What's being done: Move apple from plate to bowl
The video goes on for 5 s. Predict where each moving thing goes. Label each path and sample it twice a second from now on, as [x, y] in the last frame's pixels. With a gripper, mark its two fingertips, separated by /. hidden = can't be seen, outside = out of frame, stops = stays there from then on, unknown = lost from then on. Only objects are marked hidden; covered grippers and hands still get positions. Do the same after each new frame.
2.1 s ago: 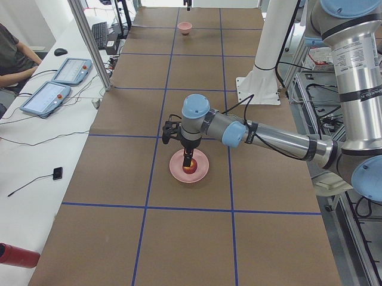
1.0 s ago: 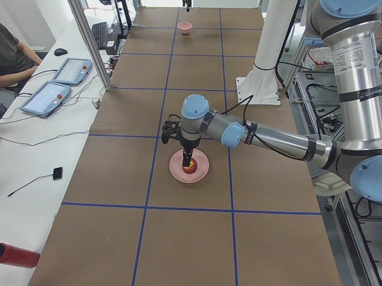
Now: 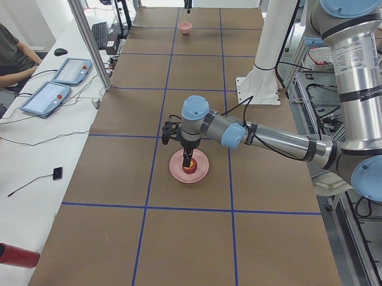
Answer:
small pink bowl: [185, 28] [185, 28] [185, 28] [185, 28] [185, 28] [185, 28] [182, 34] [179, 40] [175, 47] [172, 70] [172, 78]
robot's right gripper: [189, 14]/[186, 10] [187, 19]/[184, 14] [183, 24]/[181, 20] [185, 27]/[183, 22] [186, 28]/[184, 24] [186, 29]/[185, 25] [185, 28]/[185, 28] [182, 27]/[182, 27] [178, 47]/[178, 46] [176, 70]/[177, 69] [176, 77]/[177, 77]

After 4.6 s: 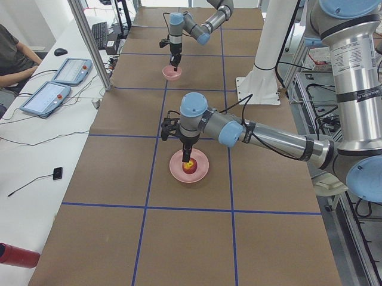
red apple: [190, 166] [190, 166] [190, 166] [190, 166] [190, 166] [190, 166] [190, 166] [190, 166] [190, 166] [186, 144] [181, 112]
small pink bowl: [172, 73] [172, 79] [173, 81] stops
robot's left gripper: [185, 160]/[188, 142] [185, 159]/[188, 141] [185, 159]/[188, 141] [185, 159]/[188, 141] [185, 159]/[188, 142] [188, 163]/[189, 148] [186, 170]/[187, 155] [188, 171]/[189, 156] [189, 173]/[190, 159] [190, 163]/[190, 150] [180, 108]/[178, 98]
robot's right gripper: [176, 71]/[176, 71] [177, 78]/[177, 78] [176, 81]/[177, 80] [176, 82]/[178, 80] [172, 76]/[179, 71] [178, 47]/[181, 44] [180, 43]/[183, 40] stops

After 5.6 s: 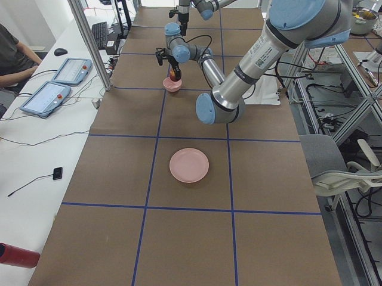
red apple: [175, 76] [174, 78] [174, 79] [174, 79] [172, 79] [168, 82] [166, 83] stops
robot's left gripper: [178, 80]/[175, 72] [177, 82]/[174, 74] [177, 83]/[174, 75] [177, 83]/[174, 75] [177, 83]/[175, 75] [176, 83]/[173, 74] [179, 82]/[176, 72] [186, 88]/[183, 76] [191, 101]/[190, 88] [185, 117]/[187, 105] [172, 134]/[178, 121]
robot's right gripper: [182, 41]/[184, 37] [182, 40]/[185, 36] [182, 40]/[185, 36] [182, 41]/[185, 36] [182, 41]/[185, 36] [182, 41]/[184, 36] [181, 40]/[184, 36] [181, 40]/[184, 36] [180, 38]/[183, 34] [180, 28]/[183, 24] [186, 19]/[187, 15]

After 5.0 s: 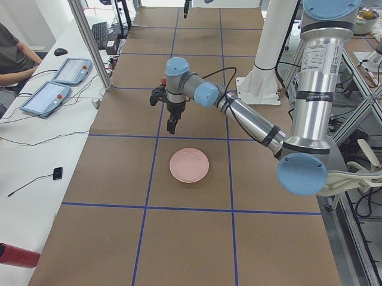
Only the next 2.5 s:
robot's left gripper: [172, 134]/[178, 121] [165, 157]/[174, 141] [164, 174]/[173, 158] [167, 175]/[175, 158] stops
robot's right gripper: [186, 19]/[187, 15] [188, 17]/[189, 14] [190, 15]/[190, 12] stops

